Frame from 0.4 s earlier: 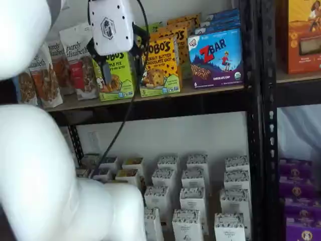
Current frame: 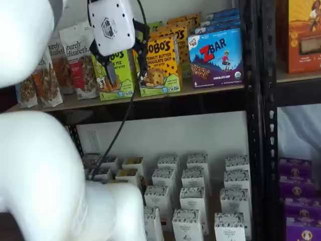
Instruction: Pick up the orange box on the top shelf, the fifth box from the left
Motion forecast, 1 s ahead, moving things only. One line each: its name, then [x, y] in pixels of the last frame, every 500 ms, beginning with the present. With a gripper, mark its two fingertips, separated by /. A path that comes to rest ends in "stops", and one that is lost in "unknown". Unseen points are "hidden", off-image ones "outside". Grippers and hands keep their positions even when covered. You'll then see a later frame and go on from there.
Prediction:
gripper: [116, 80]/[145, 73] [116, 80]/[145, 74] [121, 73]/[148, 67]

